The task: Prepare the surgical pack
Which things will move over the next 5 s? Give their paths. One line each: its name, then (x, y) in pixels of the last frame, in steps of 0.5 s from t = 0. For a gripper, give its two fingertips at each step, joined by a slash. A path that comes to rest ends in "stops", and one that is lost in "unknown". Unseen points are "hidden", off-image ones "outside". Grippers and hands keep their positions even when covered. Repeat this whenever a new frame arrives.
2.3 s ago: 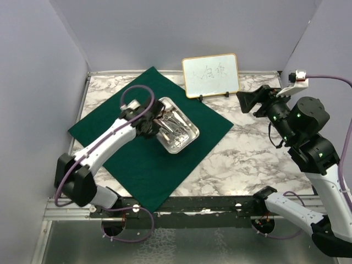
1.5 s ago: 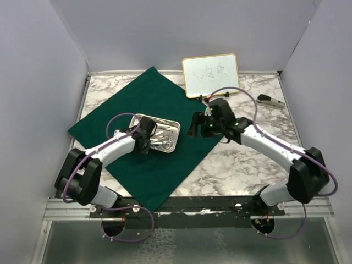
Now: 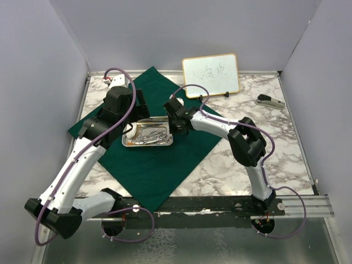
robot's right gripper: (171, 132)/(173, 132) (171, 132)/(173, 132) (170, 132)/(172, 131) (172, 134)/(174, 134) (169, 137)/(172, 136) (176, 132)/(186, 127) (176, 182)/(173, 170) (168, 206)/(161, 198) (159, 206)/(153, 199) (155, 202)/(153, 200) (151, 191)/(151, 191)

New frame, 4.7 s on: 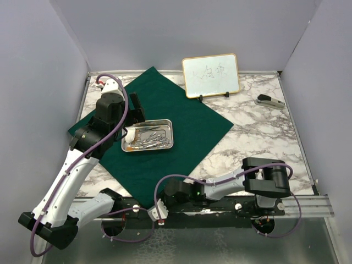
green surgical drape: (151, 136) (151, 129) (151, 123) (151, 120) stops
robot's left gripper: (123, 113)/(142, 109) (117, 108)/(137, 103) (113, 106)/(133, 101) (113, 107)/(134, 102) (114, 107)/(134, 103) (116, 108)/(136, 103) (119, 108)/(139, 104) (116, 108)/(135, 103) (144, 106)/(146, 105) (154, 112)/(154, 112) (154, 114)/(154, 114)
robot's right gripper: (153, 200)/(153, 199) (150, 168)/(150, 167) (146, 123)/(146, 123) (147, 111)/(148, 111) (148, 112)/(148, 111) (150, 113)/(150, 113) (150, 111)/(150, 111) (153, 110)/(157, 103) (172, 96)/(181, 90) (179, 114)/(187, 109) (175, 113)/(182, 110)

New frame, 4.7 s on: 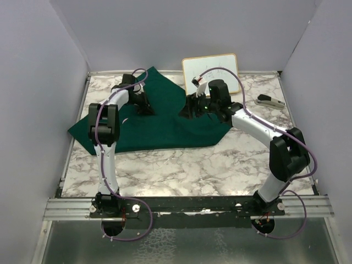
robot's left gripper: (154, 113)/(154, 113) (152, 112)/(155, 111) (116, 99)/(128, 95) (86, 135)/(95, 123) (71, 138)/(80, 131) (71, 137)/(77, 134) (73, 138)/(80, 134) (76, 140)/(82, 135) (77, 140)/(80, 136) (78, 137)/(78, 137) (81, 120)/(81, 120)
robot's right gripper: (179, 114)/(186, 110) (174, 114)/(182, 111) (166, 112)/(174, 109) (170, 116)/(177, 113) (167, 115)/(173, 112) stops

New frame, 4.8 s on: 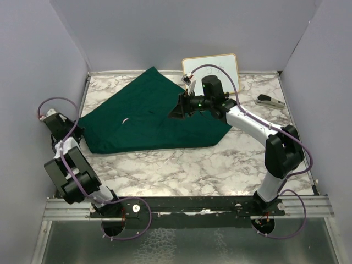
green surgical drape: (153, 118) (156, 117) (159, 116) (165, 116) (167, 116) stops
robot's left gripper: (80, 127)/(80, 127) (87, 118)/(87, 118) (111, 105)/(111, 105) (138, 106)/(138, 106) (150, 115)/(150, 115) (158, 121)/(158, 121) (161, 123)/(161, 123) (162, 124)/(162, 124) (162, 124)/(165, 124) (133, 123)/(137, 121) (136, 143)/(137, 142)
robot's right gripper: (168, 116)/(173, 112) (168, 116)/(173, 112) (165, 122)/(170, 120) (161, 124)/(167, 124) (163, 122)/(169, 122) (164, 119)/(170, 120) (164, 109)/(171, 111) (164, 113)/(171, 115) (166, 115)/(170, 115) (169, 115)/(169, 115) (170, 115)/(170, 115)

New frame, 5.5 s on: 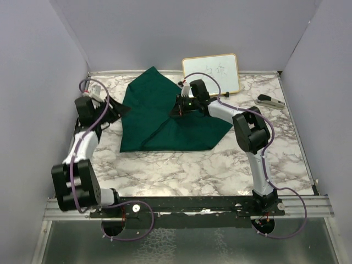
robot's left gripper: (125, 111)/(130, 108) (130, 101)/(132, 100) (124, 87)/(126, 86) (120, 87)/(123, 83) (128, 102)/(132, 99) (130, 109)/(132, 107) (126, 90)/(127, 88) (124, 83)/(129, 80) (153, 118)/(160, 118) (149, 125)/(156, 126) (150, 123)/(157, 124)
robot's right gripper: (170, 115)/(170, 115) (170, 115)/(171, 115) (171, 115)/(171, 115) (172, 115)/(172, 115) (172, 114)/(173, 114) (173, 114)/(173, 114) (173, 115)/(173, 114) (179, 112)/(186, 110) (234, 114)/(244, 117) (233, 120)/(242, 120) (229, 124)/(237, 124)

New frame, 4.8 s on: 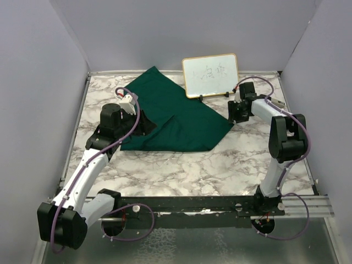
green surgical drape: (168, 116) (168, 116) (166, 116) (162, 115) (160, 115) (159, 115) (157, 114) (154, 113) (152, 113) stops
robot's left gripper: (150, 124)/(156, 125) (150, 123)/(157, 124) (150, 123)/(157, 124) (149, 120)/(155, 120) (147, 121)/(154, 121) (147, 121)/(154, 121) (147, 121)/(153, 121) (135, 118)/(143, 118) stops
robot's right gripper: (230, 122)/(237, 122) (229, 124)/(234, 124) (218, 114)/(218, 114) (191, 112)/(191, 112) (178, 117)/(179, 117) (172, 126)/(172, 126) (162, 115)/(162, 115) (144, 111)/(144, 111) (134, 109)/(134, 109) (130, 111)/(130, 111) (128, 117)/(128, 118)

